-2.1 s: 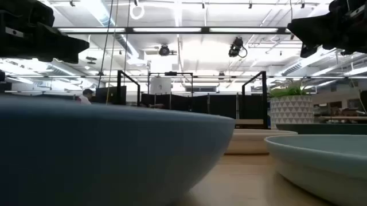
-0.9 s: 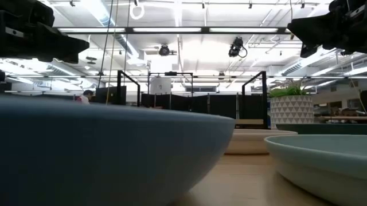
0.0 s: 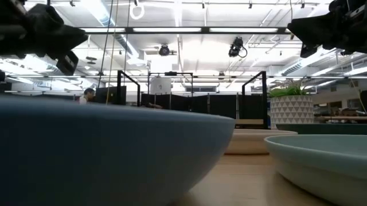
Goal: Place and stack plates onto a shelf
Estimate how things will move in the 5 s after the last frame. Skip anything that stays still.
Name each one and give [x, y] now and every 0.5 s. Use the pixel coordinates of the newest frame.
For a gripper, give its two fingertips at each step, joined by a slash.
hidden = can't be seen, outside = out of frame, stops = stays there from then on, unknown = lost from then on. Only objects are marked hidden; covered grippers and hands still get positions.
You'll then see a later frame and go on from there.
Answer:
dark green plate: [330, 133] [330, 133] [330, 133] [330, 133] [330, 133] [330, 133] [330, 133] [330, 133] [329, 133] [326, 124] [292, 100]
robot's left gripper: [87, 37]/[84, 33] [93, 18]/[92, 14] outside outside outside outside outside outside outside outside outside
robot's right gripper: [291, 24]/[288, 27] [291, 23]/[288, 27] outside [280, 19]/[279, 23] [299, 70]/[298, 74] [306, 83]/[302, 92] [282, 68]/[266, 77] [286, 117]/[267, 120] [285, 128]/[275, 130] [279, 132]/[279, 132] [260, 94]/[259, 94]

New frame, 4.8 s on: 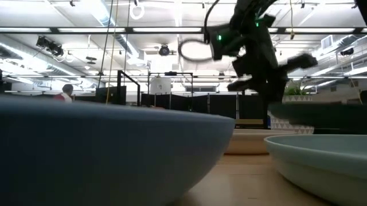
dark green plate: [325, 116] [243, 75] [207, 51] [205, 51] [205, 50] [202, 47] [201, 44] [202, 43] [222, 52] [220, 68] [221, 83]
robot's left gripper: outside outside outside [138, 2]/outside [164, 28]/[170, 16] [168, 40]/[176, 29] [172, 40]/[178, 32] [173, 38]/[176, 34] [191, 51]/[194, 47] [192, 82]/[194, 81] [192, 87]/[193, 86]
robot's right gripper: [278, 114]/[277, 114] [225, 71]/[225, 71] [220, 59]/[220, 59] [226, 61]/[226, 62] [222, 60]/[222, 60] [221, 59]/[221, 60] [216, 57]/[216, 58] [214, 52]/[216, 56] [234, 38]/[239, 43] [250, 25]/[255, 30] [248, 21]/[252, 27]

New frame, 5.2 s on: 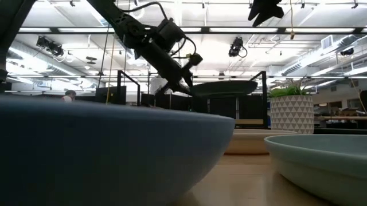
dark green plate: [223, 89] [218, 94] [224, 105] [223, 108] [221, 113] stops
beige plate: [248, 141] [248, 141] [248, 141] [248, 141] [248, 141] [248, 141] [248, 141] [248, 141] [254, 141] [261, 140] [185, 62]
light green plate: [351, 166] [351, 166] [351, 166] [351, 166] [351, 166] [351, 166] [351, 166] [351, 166] [358, 167] [365, 169] [366, 169]
robot's left gripper: [195, 95]/[196, 94] [191, 97]/[192, 96] [193, 103]/[195, 102] [193, 104]/[194, 103] [185, 110]/[190, 107] [182, 78]/[188, 74] [165, 17]/[169, 11] outside outside outside outside
robot's right gripper: [248, 20]/[252, 27] [246, 18]/[250, 24] [244, 16]/[248, 23] [244, 16]/[248, 22] [244, 14]/[247, 21] [244, 12]/[246, 22] [240, 33]/[242, 46] [246, 105]/[249, 110] [240, 130]/[242, 131] [241, 139]/[241, 139] [201, 73]/[201, 73]

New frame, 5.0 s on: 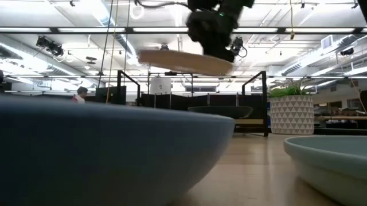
beige plate: [185, 62] [167, 71] [160, 91] [158, 100] [160, 106] [162, 111] [163, 114] hidden hidden hidden hidden
robot's right gripper: [201, 73]/[201, 73] [182, 72]/[182, 72] [172, 90]/[172, 90] [167, 99]/[167, 99] [172, 103]/[172, 103] [175, 104]/[176, 104] [173, 84]/[175, 85] [173, 54]/[173, 58] [219, 39]/[216, 46] [321, 71]/[309, 81] outside/[345, 114]

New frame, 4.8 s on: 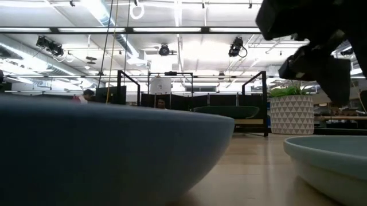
light green plate: [366, 169] [366, 169] [362, 167] [320, 135] [251, 104] [179, 86] [163, 96] hidden hidden hidden hidden
robot's right gripper: outside/[351, 105] outside/[351, 136] outside/[360, 153] [299, 135]/[299, 135] [205, 68]/[205, 68] [178, 75]/[178, 76] [175, 93]/[175, 93] [176, 99]/[178, 99] [180, 68]/[180, 71] [247, 62]/[242, 69] outside/[365, 76]

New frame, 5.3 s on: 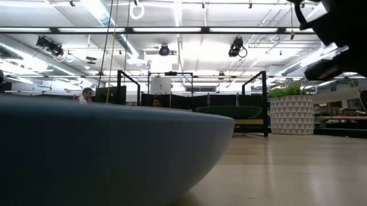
peach plate: hidden hidden hidden hidden [189, 48] [171, 60] [162, 85] [163, 105] [163, 109] stops
robot's right gripper: outside outside outside [306, 101]/[306, 101] [209, 60]/[209, 60] [192, 71]/[193, 71] [180, 88]/[180, 88] [180, 97]/[182, 98] [178, 72]/[179, 75] [154, 55]/[155, 60] [138, 76]/[145, 87]

